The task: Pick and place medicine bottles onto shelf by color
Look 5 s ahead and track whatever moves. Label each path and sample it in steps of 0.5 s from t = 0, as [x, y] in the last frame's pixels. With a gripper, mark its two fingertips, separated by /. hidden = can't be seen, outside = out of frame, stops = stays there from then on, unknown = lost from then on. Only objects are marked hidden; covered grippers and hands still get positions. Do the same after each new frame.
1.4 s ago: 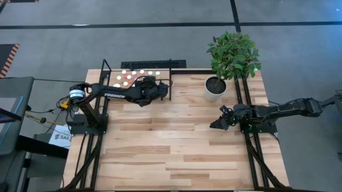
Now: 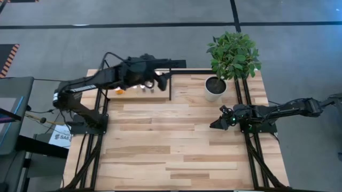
robot's left gripper: [164, 63]/[173, 70] [133, 59]/[140, 72] [118, 74]/[125, 82] [125, 88]/[130, 94] [125, 90]/[129, 96] [128, 91]/[131, 97] stops
robot's right gripper: [209, 127]/[210, 125] [209, 127]/[210, 125] [209, 127]/[210, 125] [209, 127]/[210, 125] [209, 127]/[210, 125] [209, 127]/[210, 125] [209, 127]/[210, 125] [209, 127]/[210, 125] [209, 127]/[210, 125] [211, 126]/[211, 124] [216, 115]/[213, 109]

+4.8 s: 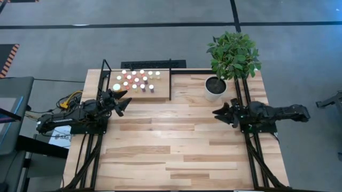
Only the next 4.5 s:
robot's right gripper: [214, 117]/[212, 113] [217, 109]/[216, 102] [216, 103]/[216, 96] [214, 106]/[214, 98] stops

